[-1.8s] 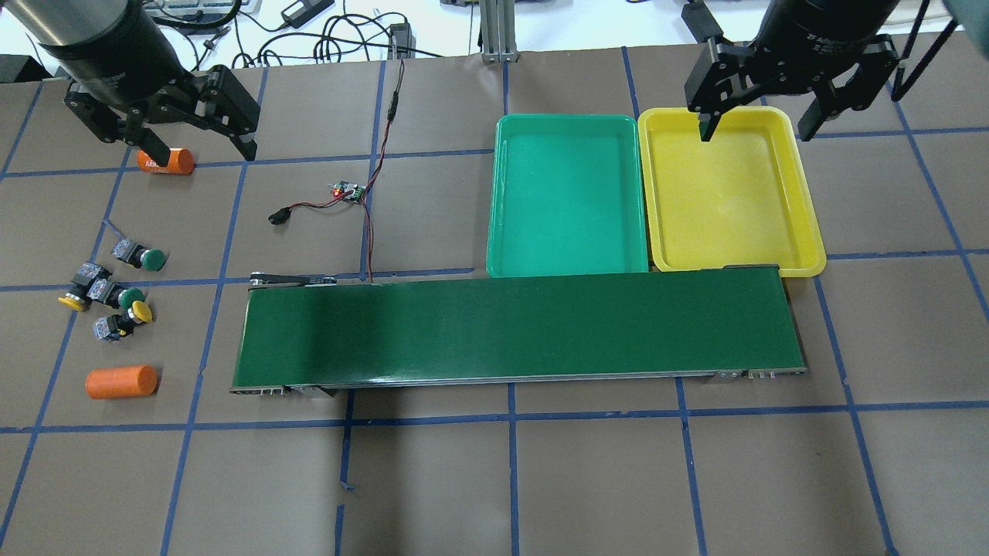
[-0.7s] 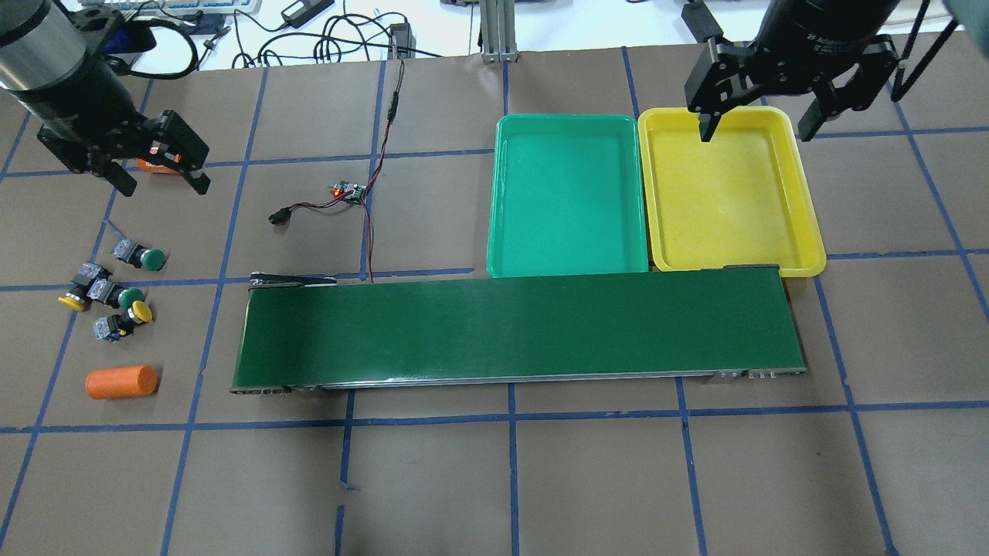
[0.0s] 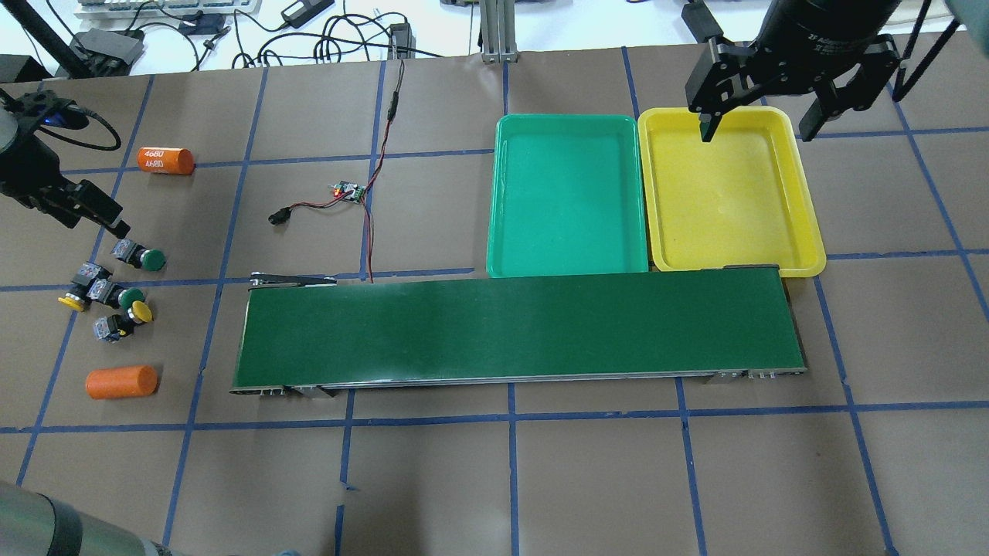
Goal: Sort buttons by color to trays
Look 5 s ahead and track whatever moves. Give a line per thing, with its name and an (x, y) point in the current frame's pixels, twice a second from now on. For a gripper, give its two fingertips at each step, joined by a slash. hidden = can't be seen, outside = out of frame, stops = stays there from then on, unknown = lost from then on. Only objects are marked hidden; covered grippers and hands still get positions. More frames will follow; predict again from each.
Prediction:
green push button: (139, 255) (139, 255) (139, 255) (140, 255) (140, 258) (140, 263) (139, 266) (139, 267) (139, 267) (138, 268) (159, 269)
robot's left gripper: (78, 224)/(125, 233) (93, 230)/(129, 249) (94, 243)/(125, 262) (107, 250)/(141, 263) (116, 252)/(150, 263) (109, 247)/(145, 256) (110, 256)/(153, 251) (112, 267)/(157, 257) (111, 269)/(156, 259) (114, 271)/(156, 261) (118, 261)/(157, 254)

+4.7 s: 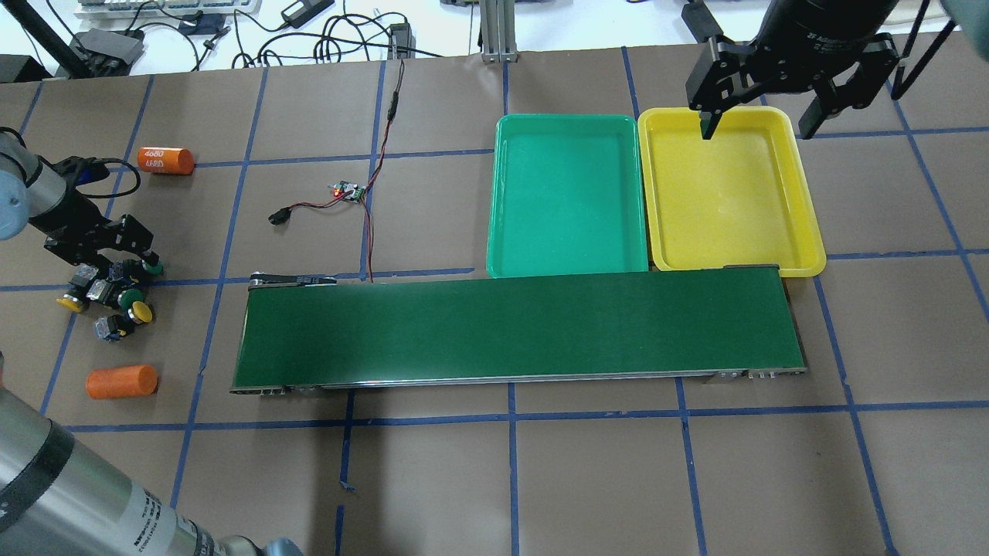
green push button: (138, 269) (179, 269) (221, 269) (258, 274) (279, 296) (300, 319) (316, 326) (329, 326) (339, 326) (354, 326) (366, 325)
robot's left gripper: (116, 271)/(155, 262) (134, 243)/(175, 239) (179, 231)/(224, 232) (246, 279)/(292, 285) (277, 316)/(322, 320) (264, 314)/(319, 318) (173, 298)/(232, 293) (88, 341)/(143, 330) (86, 375)/(137, 365) (79, 387)/(131, 379) (88, 383)/(139, 373)

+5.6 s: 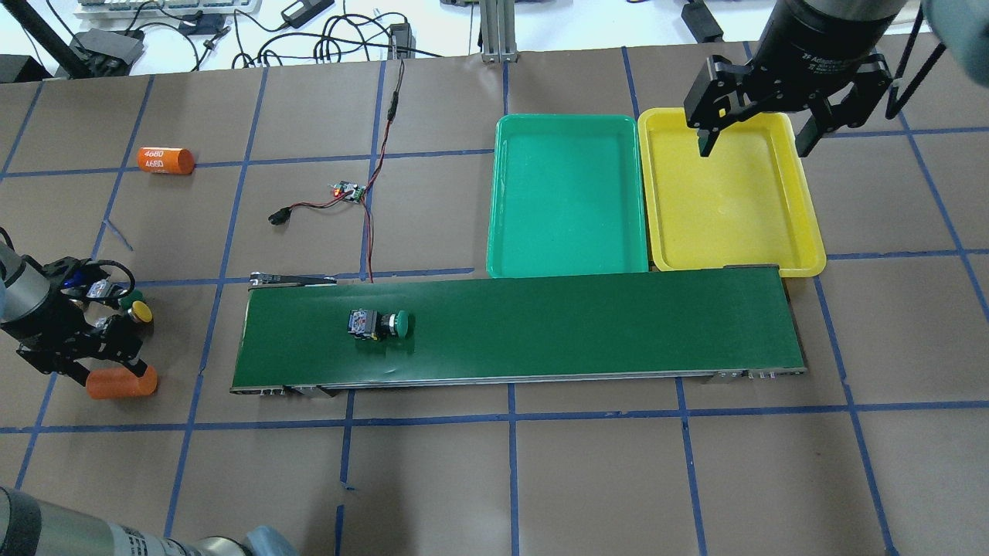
green push button: (379, 324) (390, 324) (400, 323) (413, 323) (425, 323) (435, 322) (444, 322) (453, 321) (466, 321) (476, 321) (486, 321)
orange cylinder: (121, 381) (121, 377) (150, 341) (224, 311) (293, 326) (321, 335) (328, 330) (336, 324) (348, 326) (358, 322) (369, 321)
robot's left gripper: (92, 382)/(143, 373) (104, 377)/(150, 368) (117, 345)/(165, 339) (207, 303)/(258, 304) (277, 317)/(329, 319) (296, 326)/(351, 324) (227, 294)/(285, 284) (117, 302)/(172, 287) (94, 316)/(144, 298) (95, 323)/(145, 305) (97, 327)/(147, 309)
robot's right gripper: (706, 149)/(795, 150) (707, 149)/(797, 150) (700, 165)/(789, 165) (678, 247)/(755, 247) (673, 291)/(743, 286) (670, 295)/(731, 272) (668, 291)/(723, 266) (669, 287)/(719, 254) (672, 311)/(710, 267) (678, 339)/(700, 285) (686, 352)/(688, 292)

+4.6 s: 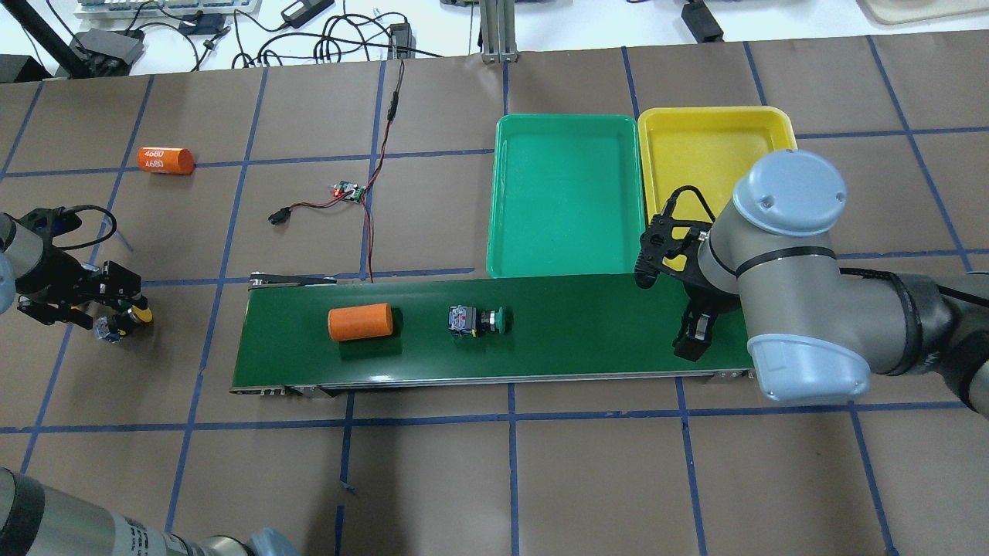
green push button: (477, 321) (488, 321) (499, 320) (509, 320) (520, 319) (531, 319) (543, 318) (555, 317) (567, 317) (579, 316) (590, 315)
orange cylinder: (360, 321) (371, 321) (381, 321) (392, 321) (403, 321) (414, 320) (425, 320) (437, 320) (449, 320) (460, 319) (472, 318)
yellow push button: (122, 321) (122, 321) (122, 321) (122, 321) (120, 320) (118, 318) (127, 316) (201, 315) (275, 314) (311, 315) (326, 318)
robot's left gripper: (95, 324)/(145, 306) (97, 327)/(147, 309) (93, 324)/(143, 306) (95, 325)/(145, 308) (94, 327)/(144, 310) (95, 332)/(145, 315) (94, 323)/(137, 311) (147, 287)/(191, 279) (256, 303)/(301, 303) (301, 320)/(346, 324) (275, 293)/(334, 296)
robot's right gripper: (680, 343)/(697, 287) (686, 352)/(686, 292) (683, 344)/(684, 284) (681, 345)/(680, 284) (682, 346)/(680, 286) (683, 349)/(681, 288) (680, 355)/(678, 296) (677, 359)/(674, 301) (675, 356)/(671, 299) (645, 357)/(642, 298) (630, 353)/(630, 295)

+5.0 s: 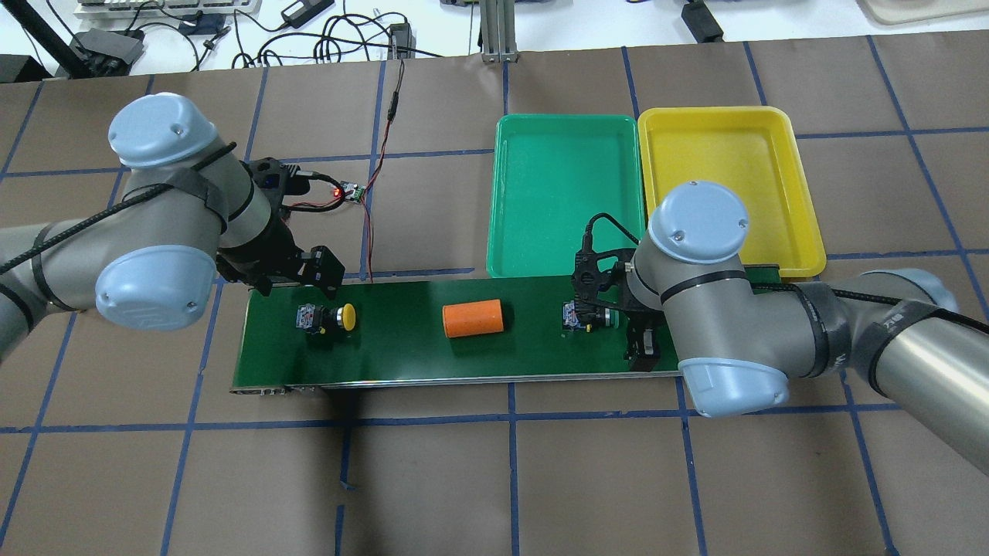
green push button: (590, 315) (603, 315) (610, 306) (612, 277) (606, 200) (601, 189) (592, 222) stops
orange cylinder: (473, 318) (485, 318) (497, 318) (508, 318) (520, 318) (532, 317) (544, 317) (554, 316) (565, 315) (576, 315) (587, 315)
yellow push button: (326, 318) (337, 317) (348, 317) (360, 317) (372, 317) (383, 317) (394, 317) (405, 316) (415, 315) (426, 315) (437, 314)
robot's left gripper: (273, 292)/(333, 295) (239, 251)/(308, 245) (231, 237)/(305, 229) (232, 235)/(306, 227) (233, 235)/(307, 226) (172, 230)/(242, 217) (64, 243)/(123, 238) (20, 253)/(72, 263) (20, 282)/(58, 304) (41, 294)/(74, 316) (61, 296)/(91, 317)
robot's right gripper: (630, 353)/(630, 295) (616, 347)/(616, 289) (610, 339)/(609, 302) (606, 293)/(605, 268) (600, 210)/(599, 185) (599, 196)/(597, 166) (605, 216)/(600, 166) (670, 255)/(655, 203) (698, 327)/(684, 268) (693, 346)/(682, 286) (683, 347)/(675, 287)

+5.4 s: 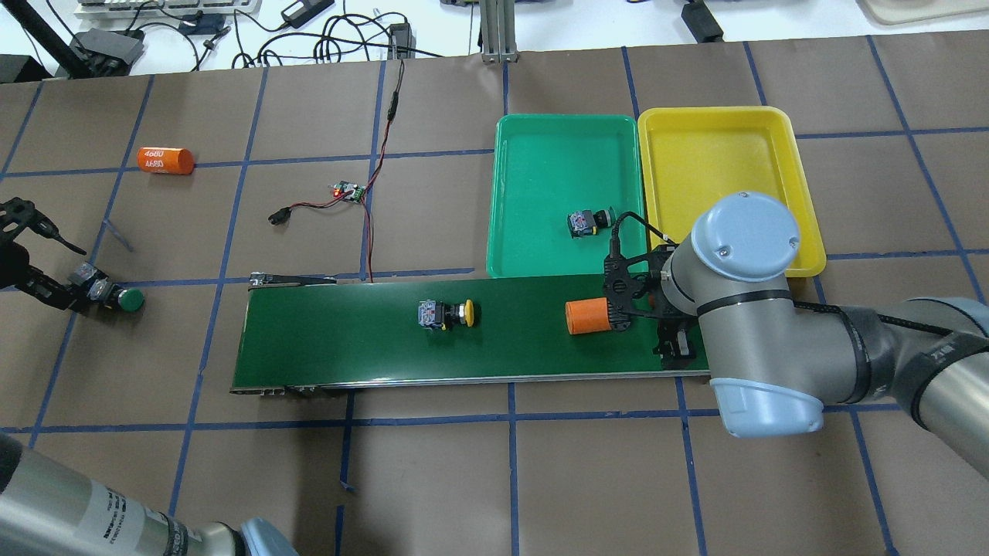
orange cylinder: (596, 315) (608, 315) (619, 315) (627, 315) hidden hidden hidden hidden hidden hidden hidden
yellow push button: (447, 314) (458, 314) (468, 314) (478, 313) (489, 313) (500, 312) (512, 312) (523, 312) (534, 312) (545, 312) (556, 312)
yellow push button: (80, 286) (69, 275) (85, 266) (156, 269) (237, 299) (301, 327) (314, 335) (325, 337) (336, 336) (347, 335) (360, 335)
robot's left gripper: (63, 294)/(83, 308) (55, 288)/(67, 296) (65, 276)/(80, 283) (164, 283)/(183, 287) (263, 320)/(284, 319) (290, 339)/(312, 338) (261, 310)/(314, 307) (113, 264)/(174, 265) (57, 273)/(109, 280) (77, 287)/(121, 296) (87, 289)/(127, 298)
robot's right gripper: (660, 347)/(654, 287) (635, 337)/(625, 278) (619, 341)/(607, 283) (617, 344)/(605, 286) (617, 345)/(605, 287) (618, 345)/(606, 287) (618, 345)/(606, 287) (616, 345)/(605, 287) (607, 333)/(599, 276) (582, 340)/(575, 282) (573, 337)/(569, 282)

